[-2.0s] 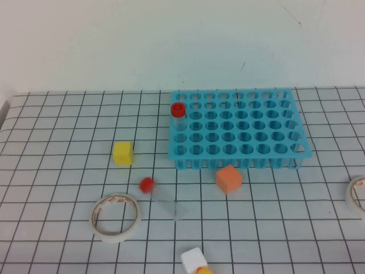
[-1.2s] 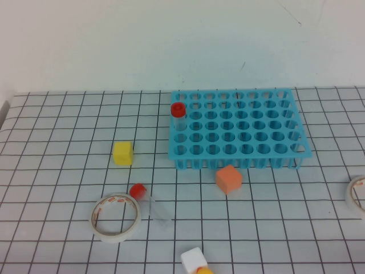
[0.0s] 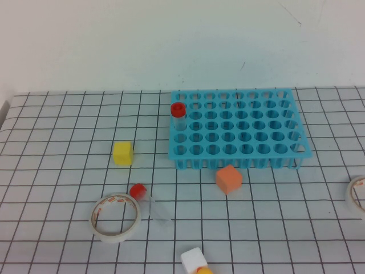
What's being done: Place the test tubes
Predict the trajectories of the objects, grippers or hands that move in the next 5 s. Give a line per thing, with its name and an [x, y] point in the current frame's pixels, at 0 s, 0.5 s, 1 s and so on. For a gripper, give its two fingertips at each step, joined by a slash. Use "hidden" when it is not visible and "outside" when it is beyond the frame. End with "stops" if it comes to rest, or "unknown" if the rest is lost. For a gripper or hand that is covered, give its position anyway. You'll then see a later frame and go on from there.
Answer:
clear test tube with red cap: [151, 206] [151, 206] [151, 206] [151, 206] [151, 206] [151, 206] [151, 206] [152, 206] [152, 205] [164, 132] [159, 181]
white tape roll: [116, 217] [116, 217] [116, 217] [116, 217] [116, 217] [116, 217] [116, 217] [116, 217] [102, 233] stops
left gripper: outside outside outside outside outside [9, 242]/[13, 245] [11, 242]/[16, 245] [14, 243]/[18, 245] [14, 243]/[18, 246] [22, 232]/[29, 237] [10, 229]/[23, 240]
right gripper: outside outside outside outside outside [218, 218]/[223, 209] [161, 223]/[169, 210] [153, 223]/[166, 212] [162, 215]/[167, 203] [182, 147]/[187, 131] [172, 207]/[181, 184]

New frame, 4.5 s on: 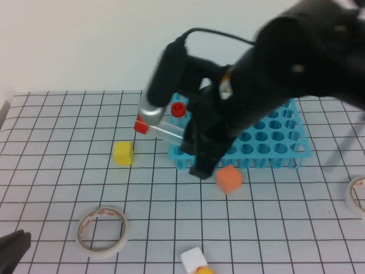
clear test tube with red cap: [164, 132] [159, 181] [118, 214] [94, 230] [57, 251] [53, 258] [49, 255] [50, 165] [81, 104] [133, 77] [176, 91]
left gripper: [22, 232]/[29, 237] [10, 229]/[23, 240] [21, 216]/[47, 244] [21, 211]/[53, 244] [22, 212]/[53, 246] [22, 212]/[43, 232] [21, 209]/[47, 233] [31, 117]/[60, 137] [74, 58]/[99, 77] [133, 32]/[155, 49] [184, 54]/[203, 65]
right gripper: [182, 147]/[187, 131] [172, 207]/[181, 184] [128, 245]/[141, 214] [107, 260]/[120, 226] [79, 273]/[87, 241] [80, 273]/[88, 246] [107, 273]/[116, 227] outside outside outside outside

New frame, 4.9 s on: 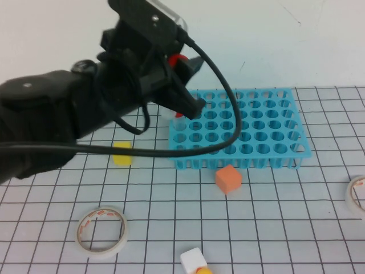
clear test tube with red cap: [173, 87] [188, 107] [210, 117] [217, 107] [208, 103] [198, 99] [195, 103] [196, 107] [196, 108] [197, 116] [197, 118]
left gripper: [181, 50]/[201, 62] [194, 68]/[214, 81] [213, 79]/[233, 88] [215, 70]/[236, 77] [205, 68]/[225, 74] [196, 66]/[213, 71] [192, 72]/[209, 77] [192, 75]/[209, 80] [193, 77]/[209, 82] [196, 87]/[213, 92] [151, 72]/[165, 77]

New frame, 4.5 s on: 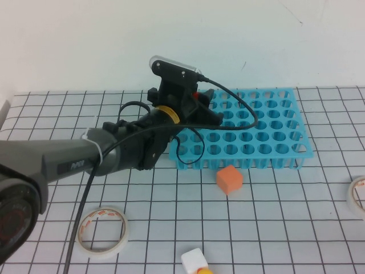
left gripper: [196, 87]/[213, 92] [151, 72]/[165, 77] [106, 56]/[118, 61] [65, 158]/[73, 164] [71, 254]/[77, 259] [13, 249]/[20, 253] outside outside outside outside outside

